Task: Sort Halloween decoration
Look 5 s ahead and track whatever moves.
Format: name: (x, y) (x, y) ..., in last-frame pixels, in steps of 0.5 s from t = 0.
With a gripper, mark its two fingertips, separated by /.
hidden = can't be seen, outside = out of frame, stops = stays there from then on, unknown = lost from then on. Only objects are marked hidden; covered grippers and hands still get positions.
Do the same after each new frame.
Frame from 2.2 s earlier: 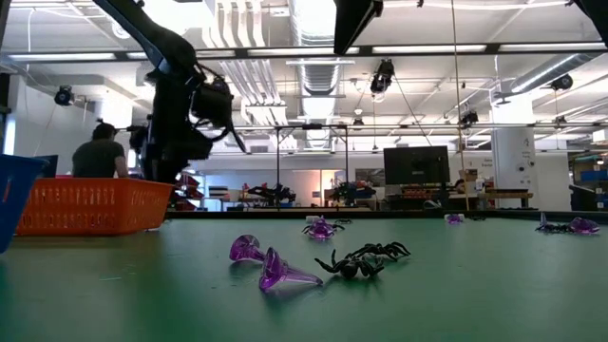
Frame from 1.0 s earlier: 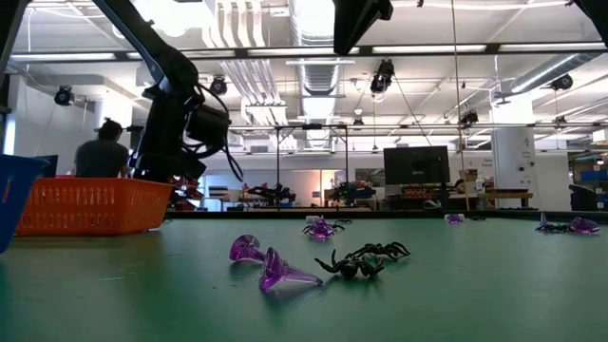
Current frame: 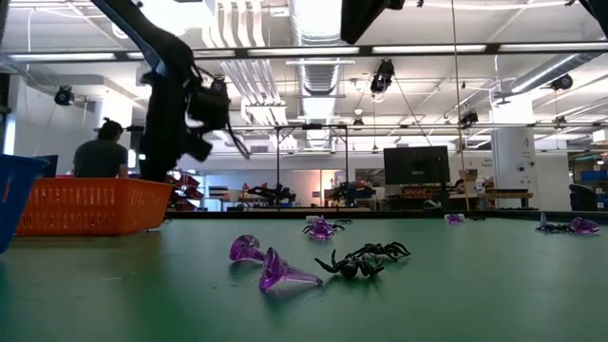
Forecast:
small white plastic decoration: hidden (187, 139) (218, 86) (261, 28) (297, 19) (312, 16) (323, 16) (323, 14) (322, 17) (322, 19) (332, 23)
robot's left gripper: (152, 204)/(152, 204) (187, 144)/(187, 144) (208, 95)/(208, 95) (261, 35)/(261, 35) (296, 26)/(296, 26) (309, 25)/(309, 25) (321, 27)/(321, 27) (321, 24)/(321, 23) (324, 19)/(324, 18) (325, 19)/(325, 18) (319, 26)/(321, 18)
robot's right gripper: (346, 42)/(351, 45) outside outside (413, 8)/(424, 14) (352, 20)/(360, 24) (329, 3)/(344, 15) outside/(329, 10) (321, 7)/(335, 18) (321, 16)/(333, 25) (328, 25)/(328, 26) (323, 18)/(323, 19)

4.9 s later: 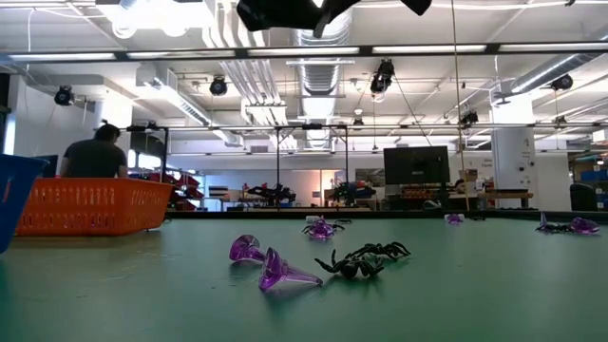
small white plastic decoration: (321, 21) (373, 30) (547, 61) hidden hidden hidden hidden hidden hidden hidden hidden
robot's left gripper: (320, 23)/(322, 15) (299, 25)/(299, 16) (277, 41)/(275, 33) (267, 51)/(264, 44) (265, 52)/(262, 46) (241, 66)/(236, 60) (228, 53)/(223, 46) (227, 52)/(222, 45) (227, 52)/(221, 46) (224, 55)/(218, 48) (216, 56)/(210, 49)
robot's right gripper: (323, 21)/(324, 21) (353, 22)/(354, 22) (529, 60)/(529, 60) outside outside outside (553, 138)/(564, 137) (539, 187)/(551, 187) (539, 215)/(550, 216) (546, 227)/(548, 227) (532, 214)/(532, 214)

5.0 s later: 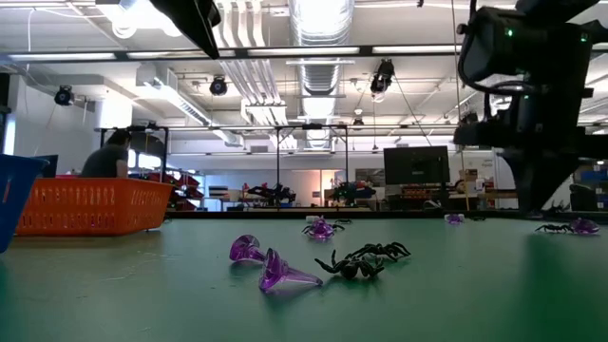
translucent purple gem: hidden hidden hidden (334, 128) (265, 133) (178, 139) (140, 147) hidden hidden hidden hidden
robot's left gripper: (216, 56)/(210, 49) (213, 59)/(208, 54) (210, 61)/(205, 57) (192, 41)/(188, 36) (180, 25)/(177, 20) (174, 19)/(171, 13) (170, 18)/(168, 11) (163, 22)/(160, 15) (163, 36)/(160, 30) (179, 52)/(177, 52) (173, 53)/(175, 54)
robot's right gripper: (532, 214)/(532, 214) (497, 205)/(497, 205) (464, 195)/(465, 195) (352, 136)/(352, 136) (246, 129)/(246, 129) (171, 138)/(171, 138) (131, 142)/(132, 143) (133, 135)/(148, 148) (292, 95)/(300, 98) (345, 61)/(350, 63) (394, 63)/(397, 64)

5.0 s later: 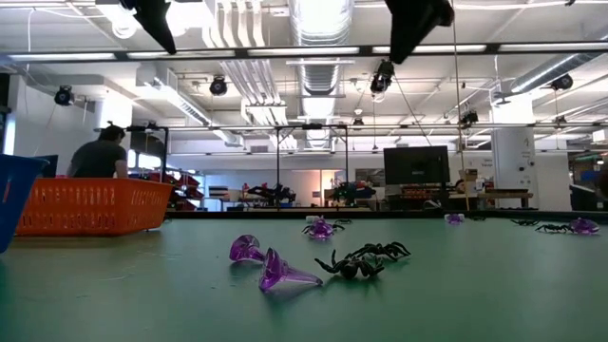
robot's right gripper: (394, 63)/(397, 64) (431, 122)/(436, 122) (458, 166)/(467, 165) (463, 206)/(475, 204) (472, 215)/(484, 212) (475, 225)/(488, 222) (482, 224)/(482, 224) (475, 193)/(475, 193) (473, 183)/(474, 183) (476, 209)/(488, 207) (475, 220)/(487, 216)

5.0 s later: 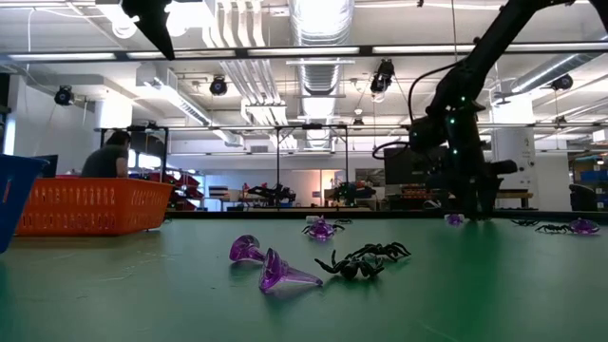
black plastic spider: (483, 219) (483, 219) (483, 219) (483, 219) (484, 218) (477, 204) (463, 180) (434, 161) (373, 109) (289, 63) (203, 40)
robot's left gripper: (172, 58)/(173, 60) (172, 58)/(173, 60) (172, 58)/(173, 60) (172, 58)/(173, 60) (172, 59)/(173, 60) (172, 59)/(173, 60) (172, 60)/(173, 60) (164, 61)/(162, 56) (123, 58)/(117, 49) (107, 67)/(103, 58) (107, 64)/(102, 55)
robot's right gripper: (475, 220)/(487, 216) (479, 223)/(492, 219) (480, 224)/(494, 220) (481, 224)/(492, 221) (493, 227)/(493, 227) (486, 206)/(486, 206) (463, 180)/(463, 180) (427, 158)/(427, 158) (361, 101)/(361, 101) (283, 57)/(283, 57) outside

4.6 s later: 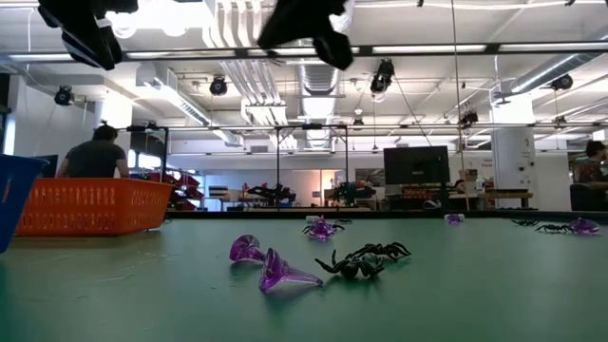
black plastic spider: (272, 55) (186, 36) (101, 16) (22, 31) hidden hidden hidden hidden hidden hidden hidden
robot's left gripper: (110, 66)/(105, 58) (106, 63)/(101, 54) (114, 64)/(109, 56) (128, 54)/(123, 46) (132, 54)/(127, 46) (133, 57)/(129, 49) (135, 61)/(131, 53) (154, 89)/(151, 83) (174, 119)/(175, 114) (214, 119)/(217, 117) (173, 161)/(178, 162)
robot's right gripper: (261, 47)/(261, 47) outside outside (8, 3)/(9, 4) outside outside (119, 75)/(131, 88) (306, 74)/(310, 77) outside/(350, 1) (360, 5)/(363, 4) (371, 46)/(372, 45)

